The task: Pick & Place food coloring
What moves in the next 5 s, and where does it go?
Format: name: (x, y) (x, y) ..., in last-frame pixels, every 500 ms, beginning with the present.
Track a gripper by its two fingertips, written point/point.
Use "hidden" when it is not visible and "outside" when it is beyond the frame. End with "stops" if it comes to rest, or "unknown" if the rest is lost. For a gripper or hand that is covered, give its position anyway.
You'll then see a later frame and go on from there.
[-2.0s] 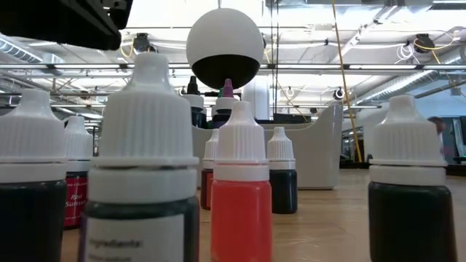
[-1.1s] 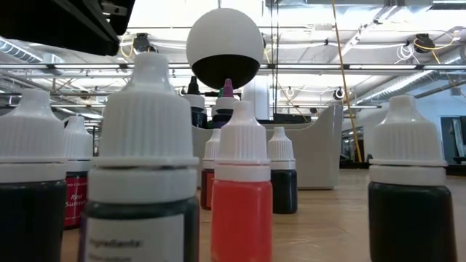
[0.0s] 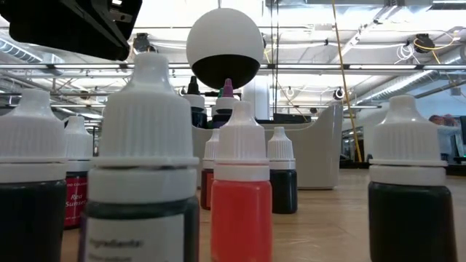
orange-red food coloring bottle: hidden hidden hidden hidden hidden (280, 54) (268, 119) (272, 127) hidden hidden hidden
robot's left gripper: (127, 53)/(120, 53) (127, 53)/(120, 53) (127, 53)/(120, 53) (127, 53)/(120, 53) (128, 53)/(121, 54) (129, 54)/(122, 54) (131, 50)/(125, 51) (153, 45)/(148, 45) (144, 44)/(138, 43) (142, 48)/(136, 48) (142, 48)/(136, 48)
robot's right gripper: outside outside outside outside outside (267, 54)/(268, 56) (262, 113)/(263, 115) (264, 117)/(264, 119) (254, 148)/(255, 148) (253, 155)/(256, 154) (251, 127)/(255, 130)

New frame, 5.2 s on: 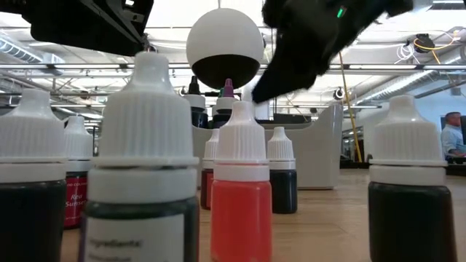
robot's left gripper: (142, 48)/(136, 48) (136, 56)/(130, 55) outside outside outside outside outside outside outside outside outside
robot's right gripper: (254, 93)/(257, 98) (310, 24)/(309, 26) (353, 65)/(352, 65) (371, 37)/(371, 38) (366, 32)/(366, 32) stops

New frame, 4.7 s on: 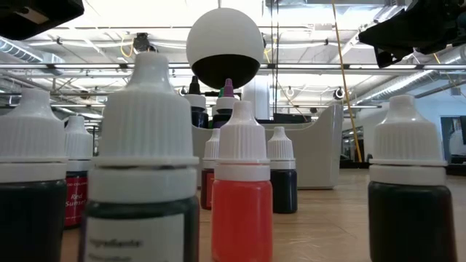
pink food coloring bottle: hidden hidden hidden hidden hidden hidden hidden (286, 76) (296, 116) hidden hidden
robot's left gripper: outside outside outside outside outside outside (239, 2)/outside (292, 84)/(291, 81) (302, 120)/(302, 120) (290, 149)/(290, 151) (291, 150)/(290, 152)
robot's right gripper: (365, 32)/(365, 32) (365, 32)/(365, 32) (365, 32)/(365, 32) (365, 32)/(365, 32) (365, 32)/(365, 32) (365, 32)/(365, 32) (361, 42)/(361, 42) (358, 46)/(358, 46) stops

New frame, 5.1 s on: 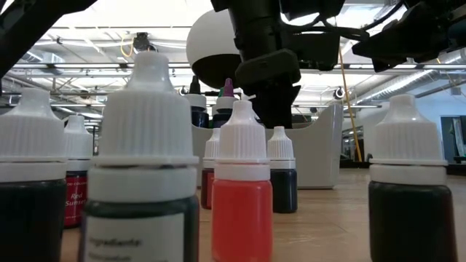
robot's left gripper: (290, 150)/(290, 152) (294, 152)/(294, 154) (297, 153)/(297, 155) (295, 164)/(294, 166) (294, 150)/(293, 154) (256, 37)/(247, 28) outside (129, 19)/(128, 19) (106, 50)/(106, 49) (106, 54)/(105, 53) (108, 42)/(106, 41)
robot's right gripper: (358, 46)/(358, 46) (358, 46)/(358, 46) (358, 46)/(358, 46) (358, 46)/(358, 46) (358, 45)/(358, 45) (358, 44)/(358, 44) (356, 37)/(356, 37) (356, 39)/(356, 39) (346, 45)/(346, 45) outside outside

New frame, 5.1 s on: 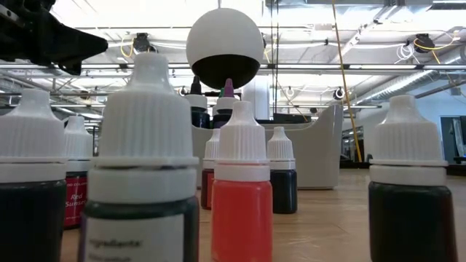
robot's left gripper: (108, 43)/(106, 41) (108, 45)/(105, 44) (108, 45)/(106, 43) (108, 45)/(106, 43) (108, 46)/(106, 44) (107, 52)/(105, 50) stops
robot's right gripper: outside outside outside outside outside outside outside/(443, 31) outside/(463, 114) outside/(446, 149) outside/(440, 150) outside/(448, 225)

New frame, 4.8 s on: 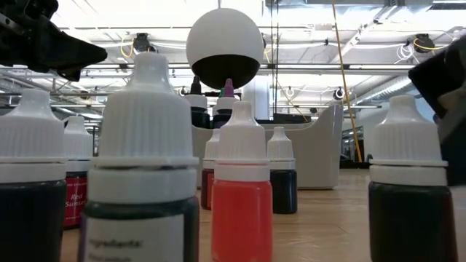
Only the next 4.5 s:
robot's left gripper: (107, 52)/(105, 51) (107, 52)/(105, 51) (107, 52)/(105, 51) (107, 52)/(105, 51) (107, 52)/(105, 50) (108, 43)/(106, 42) stops
robot's right gripper: outside/(459, 192) outside/(450, 190) outside outside outside outside outside outside outside outside

